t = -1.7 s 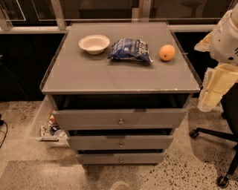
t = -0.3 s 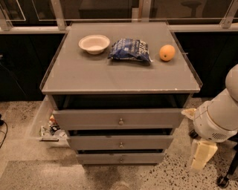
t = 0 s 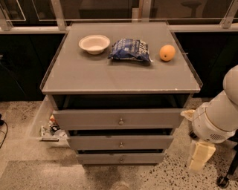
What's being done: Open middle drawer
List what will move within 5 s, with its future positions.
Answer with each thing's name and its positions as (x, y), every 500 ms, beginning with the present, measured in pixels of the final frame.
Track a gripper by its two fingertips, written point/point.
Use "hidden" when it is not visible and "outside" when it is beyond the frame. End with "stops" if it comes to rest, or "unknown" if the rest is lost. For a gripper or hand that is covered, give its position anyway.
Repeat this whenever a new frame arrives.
robot gripper: (181, 113)/(193, 170) (171, 122)/(177, 173) (165, 128)/(168, 174) (161, 131)/(163, 175) (157, 134)/(160, 176) (153, 137)/(156, 178) (149, 140)/(153, 180) (147, 134)/(151, 172) (146, 130)/(149, 165) (147, 128)/(149, 161) (148, 128)/(150, 161)

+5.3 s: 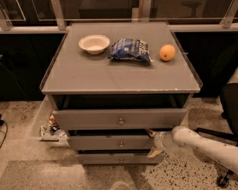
gray drawer with metal knob: (120, 140) (120, 141) (120, 144) (120, 144) (120, 144) (120, 144) stops
robot gripper: (145, 129)/(148, 157) (144, 133)/(145, 150) (144, 137)/(145, 150) (144, 137)/(145, 149) (144, 137)/(145, 149) (144, 137)/(145, 152) (145, 140)/(146, 152) (145, 140)/(146, 153) (145, 140)/(146, 153) (145, 140)/(146, 153) (146, 138)/(148, 159)

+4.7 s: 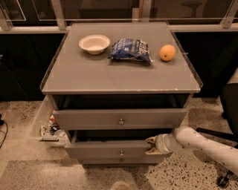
gray drawer with metal knob: (120, 145) (120, 146) (120, 147) (120, 149) (119, 152) (120, 152) (120, 152) (120, 153) (120, 155) (120, 156) (120, 157)
robot gripper: (145, 140)/(146, 153) (146, 137)/(149, 163) (147, 141)/(150, 163) (148, 148)/(149, 162) (149, 153)/(150, 166) (150, 152)/(151, 166) (151, 151)/(155, 175) (152, 151)/(158, 181) (153, 157)/(156, 177) (153, 162)/(155, 176) (155, 164)/(156, 178)

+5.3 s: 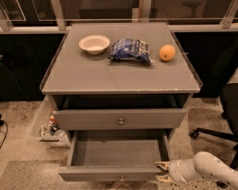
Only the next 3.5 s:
robot gripper: (155, 163)/(156, 177) (155, 164)/(157, 180) (155, 164)/(160, 188) (156, 159)/(166, 189) (156, 163)/(161, 186) (156, 164)/(158, 180) (156, 165)/(157, 179) (156, 165)/(158, 182)

